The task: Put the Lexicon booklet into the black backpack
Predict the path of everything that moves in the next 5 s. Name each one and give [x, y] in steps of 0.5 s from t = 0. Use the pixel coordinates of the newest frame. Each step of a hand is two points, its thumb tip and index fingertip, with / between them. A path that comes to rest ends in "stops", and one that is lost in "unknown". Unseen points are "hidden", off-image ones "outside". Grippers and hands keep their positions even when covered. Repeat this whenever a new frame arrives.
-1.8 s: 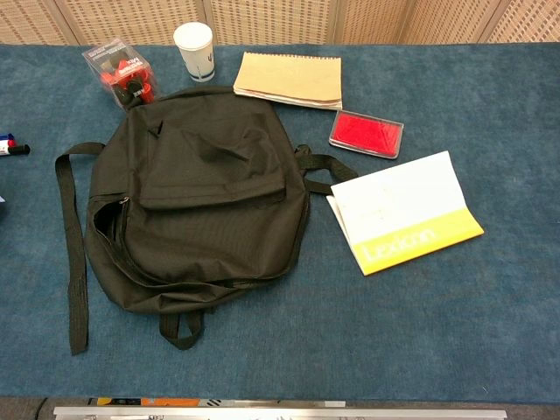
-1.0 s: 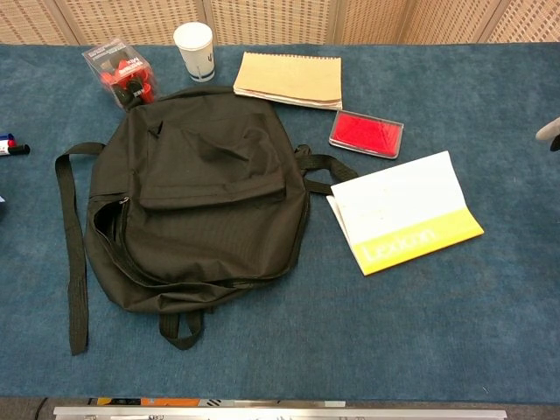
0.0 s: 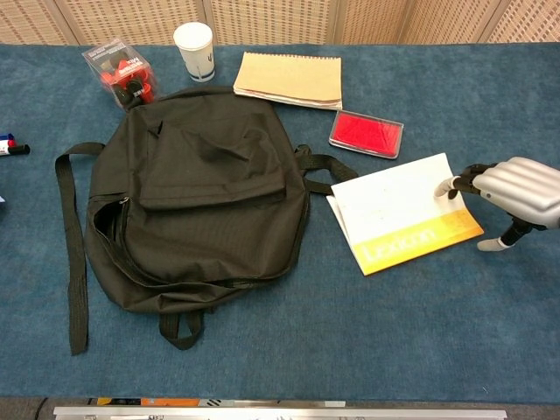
white and yellow Lexicon booklet: [404, 213] [403, 216] [403, 216] [388, 200] [379, 185] [376, 178] [373, 176] [372, 175] [373, 174] [381, 167] [408, 142]
right robot hand: [479, 246]/[437, 194] [472, 243]/[430, 192] [469, 241]/[428, 189] [451, 215]/[421, 184] [439, 188]/[423, 175] [435, 172]/[427, 165] [431, 169]/[424, 161] [430, 168]/[423, 160] [431, 165]/[424, 157] [440, 150]/[432, 141] [468, 107]/[458, 96]

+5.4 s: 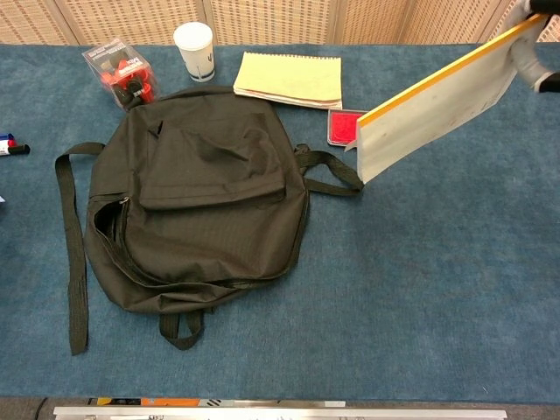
white and yellow Lexicon booklet: [442, 102] [488, 48] [507, 49] [524, 50] [535, 52] [543, 53] [551, 50] [554, 48] [543, 58] [497, 99] [433, 160]
left robot hand: outside [31, 227]/[78, 185] [98, 262]/[157, 226] [122, 261]/[181, 226] [124, 262]/[183, 230] [132, 269]/[190, 236] [162, 275]/[213, 242] [186, 260]/[209, 236] [202, 209]/[198, 181] [196, 143]/[185, 106] [195, 114]/[180, 77]
right robot hand: [517, 48]/[507, 31] outside outside outside outside outside outside outside outside outside [526, 115]/[516, 92]

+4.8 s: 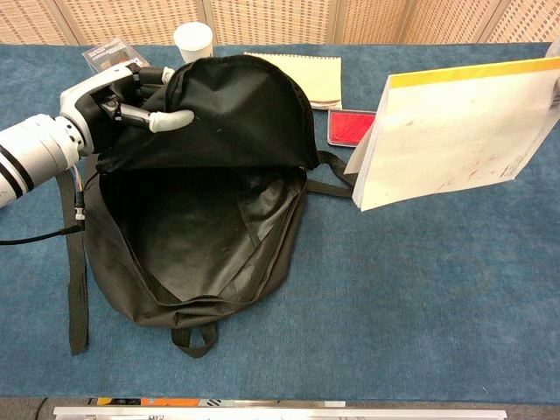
white and yellow Lexicon booklet: [455, 134] [400, 199] [338, 232] [289, 235] [249, 211] [223, 190] [214, 193] [216, 210] [226, 209] [232, 213] [232, 214]
black backpack: [198, 194] [200, 194] [202, 194] [204, 195] [204, 201] [202, 201] [201, 203] stops
left robot hand: [192, 115]/[178, 79] [200, 112]/[183, 74] [206, 111]/[188, 73] [211, 114]/[192, 76] [215, 129]/[199, 91] [219, 130]/[204, 90] [213, 121]/[202, 88] [211, 120]/[203, 98] [210, 119]/[204, 98] [210, 123]/[206, 104] [215, 167]/[242, 107]
right robot hand: [555, 85]/[546, 60] [482, 160]/[472, 140] [413, 202]/[406, 184] [360, 214]/[358, 199] [314, 192]/[318, 180] [281, 175]/[290, 165] [257, 179]/[272, 168] [254, 198]/[265, 175] [277, 208]/[277, 171] [324, 226]/[311, 161] [418, 207]/[388, 111]

